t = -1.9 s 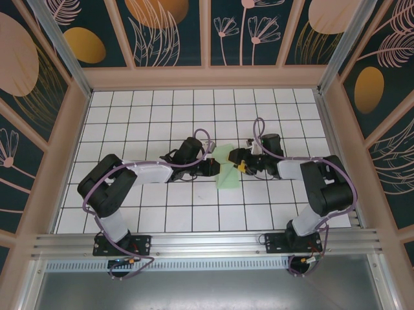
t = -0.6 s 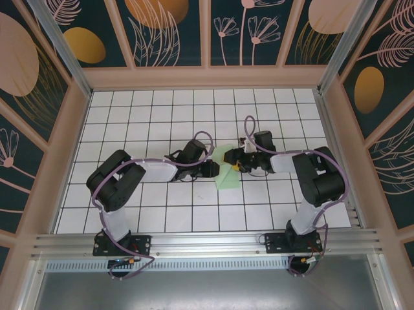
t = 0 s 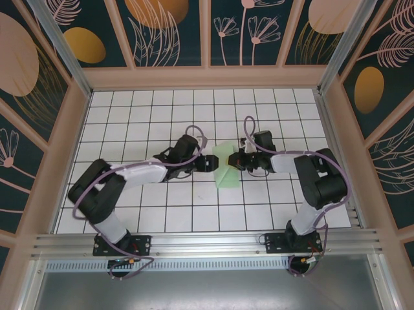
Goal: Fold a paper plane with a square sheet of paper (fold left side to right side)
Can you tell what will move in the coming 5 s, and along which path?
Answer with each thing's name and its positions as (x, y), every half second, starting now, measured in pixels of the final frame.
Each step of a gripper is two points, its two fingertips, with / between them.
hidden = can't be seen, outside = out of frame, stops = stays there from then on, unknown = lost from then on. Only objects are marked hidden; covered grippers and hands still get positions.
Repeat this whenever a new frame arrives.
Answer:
light green paper sheet: (226, 165) (234, 135) (230, 125) (226, 124) (227, 125) (221, 127) (203, 127) (203, 147) (204, 159) stops
robot's left gripper: (205, 162)/(217, 163) (194, 139)/(210, 139) (209, 141)/(220, 140) (219, 143)/(223, 142) (221, 142)/(222, 142) (216, 144)/(217, 144) (198, 144)/(198, 144) (193, 166)/(194, 167) (210, 166)/(218, 170) (203, 154)/(218, 157) (174, 153)/(190, 149)
robot's right gripper: (227, 163)/(227, 163) (237, 135)/(237, 135) (234, 126)/(235, 126) (230, 125)/(230, 125) (230, 125)/(230, 125) (236, 127)/(239, 129) (258, 135)/(270, 141) (268, 149)/(281, 157) (270, 154)/(282, 162) (251, 153)/(261, 161) (214, 144)/(222, 148)

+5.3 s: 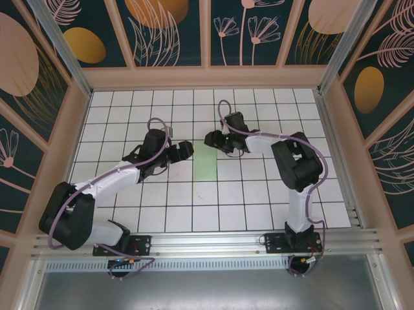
robot's left gripper: (175, 154)/(191, 149) (181, 158)/(194, 153) (187, 162)/(198, 157) (191, 163)/(200, 158) (194, 163)/(202, 159) (196, 162)/(201, 159) (201, 162)/(202, 162) stops
robot's right gripper: (206, 142)/(214, 146) (208, 145)/(216, 148) (209, 146)/(216, 148) (209, 146)/(216, 148) (209, 146)/(216, 148) (209, 146)/(216, 148) (209, 147)/(219, 149) (228, 152)/(241, 152) (229, 160)/(243, 153) (218, 171)/(232, 160) (216, 172)/(230, 159)

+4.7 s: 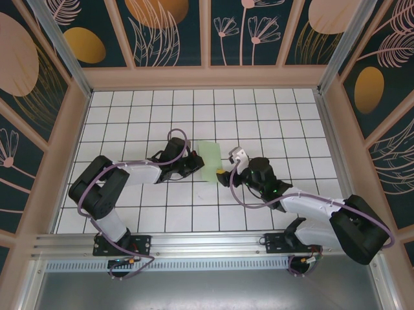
robot's left gripper: (203, 164)/(203, 164) (203, 164)/(204, 164) (203, 163)/(203, 163) (203, 163)/(203, 163) (204, 164)/(205, 164) (205, 164)/(205, 164) (205, 165)/(205, 165) (204, 166)/(206, 165) (193, 170)/(203, 164) (208, 139)/(213, 137) (211, 151)/(217, 150)
robot's right gripper: (218, 170)/(232, 159) (214, 174)/(228, 160) (209, 181)/(222, 164) (208, 190)/(218, 172) (204, 184)/(211, 172) (203, 181)/(209, 172) (205, 178)/(207, 175) stops

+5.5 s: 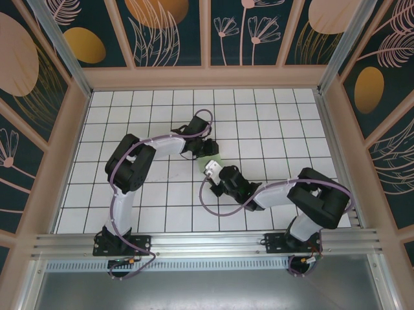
robot's left gripper: (211, 153)/(216, 152) (211, 153)/(216, 152) (212, 153)/(216, 152) (212, 153)/(216, 152) (212, 153)/(216, 152) (212, 153)/(216, 152) (212, 153)/(216, 152) (212, 153)/(217, 152) (212, 150)/(219, 150) (206, 145)/(212, 144) (203, 154)/(207, 153)
robot's right gripper: (210, 175)/(210, 175) (214, 168)/(214, 168) (214, 167)/(214, 167) (216, 167)/(216, 167) stops

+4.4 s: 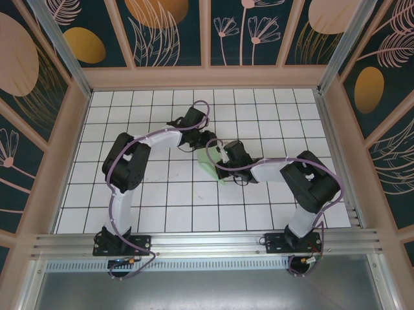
robot's left gripper: (208, 144)/(215, 143) (203, 151)/(207, 150) (207, 156)/(210, 155) (208, 161)/(212, 160) stops
robot's right gripper: (218, 168)/(218, 168) (217, 167)/(217, 167) (217, 167)/(217, 167) (215, 166)/(215, 166) (215, 166)/(215, 166) (215, 165)/(215, 165) (219, 162)/(224, 161) (211, 166)/(216, 166) (212, 173)/(217, 173) (214, 175)/(217, 175) (214, 178)/(217, 178)

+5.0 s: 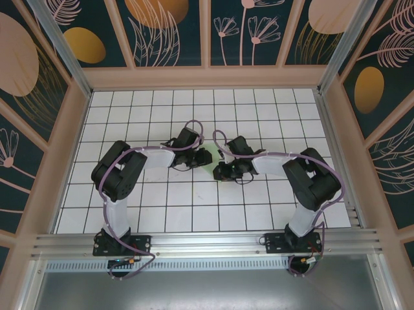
robot's left gripper: (207, 163)/(211, 162) (208, 162)/(211, 161) (208, 162)/(212, 161) (209, 162)/(212, 161) (209, 162)/(212, 161) (209, 162)/(212, 161) (207, 162)/(211, 161) (204, 155)/(208, 154) (212, 169)/(216, 168) (215, 172)/(218, 170) (214, 173)/(217, 171)

